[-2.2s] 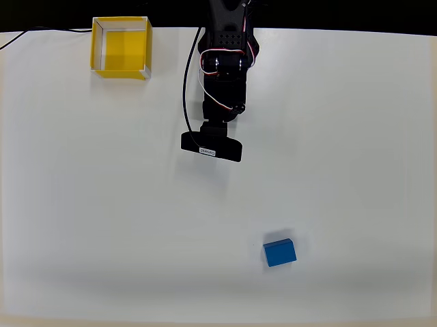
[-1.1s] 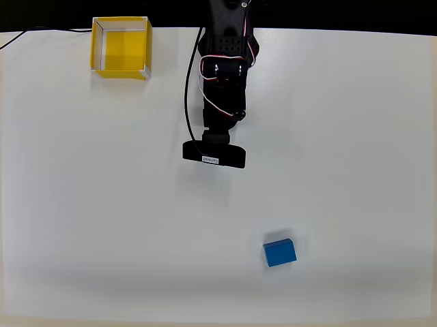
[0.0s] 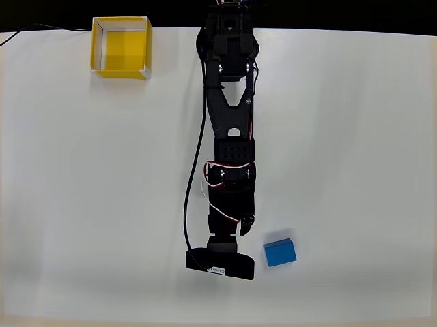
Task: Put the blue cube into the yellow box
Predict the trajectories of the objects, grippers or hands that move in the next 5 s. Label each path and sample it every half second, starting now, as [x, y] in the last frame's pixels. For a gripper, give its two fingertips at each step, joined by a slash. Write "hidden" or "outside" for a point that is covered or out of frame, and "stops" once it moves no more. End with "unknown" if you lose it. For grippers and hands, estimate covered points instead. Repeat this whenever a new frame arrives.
blue cube: [280, 253] [280, 253] [280, 253] [280, 253] [280, 253] [280, 252] [283, 252] [279, 251] [255, 250] [197, 247] [157, 205]
gripper: [229, 237]/[238, 237] [252, 255]/[299, 253] [252, 261]/[300, 257] [257, 265]/[303, 260] [264, 263]/[305, 258] [267, 263]/[300, 258] [270, 264]/[297, 257] [269, 263]/[295, 256] [249, 265]/[276, 260] [193, 267]/[225, 270] [90, 197]/[115, 217]

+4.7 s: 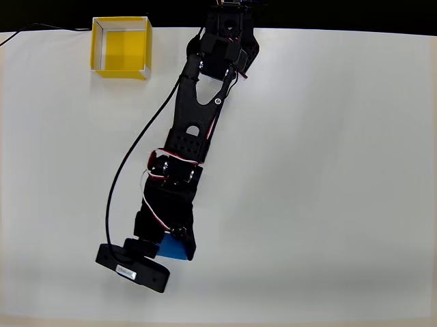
blue cube: [173, 245] [146, 178] [118, 110] [91, 42] [103, 43] [115, 43] [124, 48] [127, 55] stops
gripper: [154, 253]/[186, 262] [59, 143]/[77, 169] [48, 50]/[51, 80] [83, 28]/[80, 56] [107, 31]/[102, 58] [114, 26]/[108, 53] [120, 30]/[109, 61] [124, 29]/[118, 56] [112, 33]/[112, 33] [122, 108]/[122, 108] [200, 149]/[200, 149]

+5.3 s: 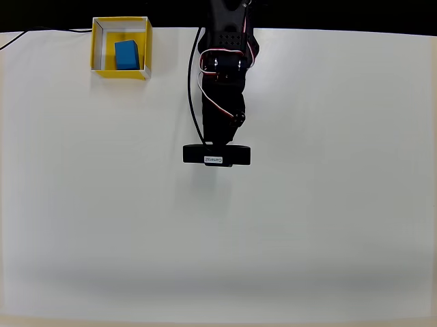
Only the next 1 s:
gripper: [217, 146]/[217, 146] [221, 122]/[221, 122] [220, 122]/[220, 122]

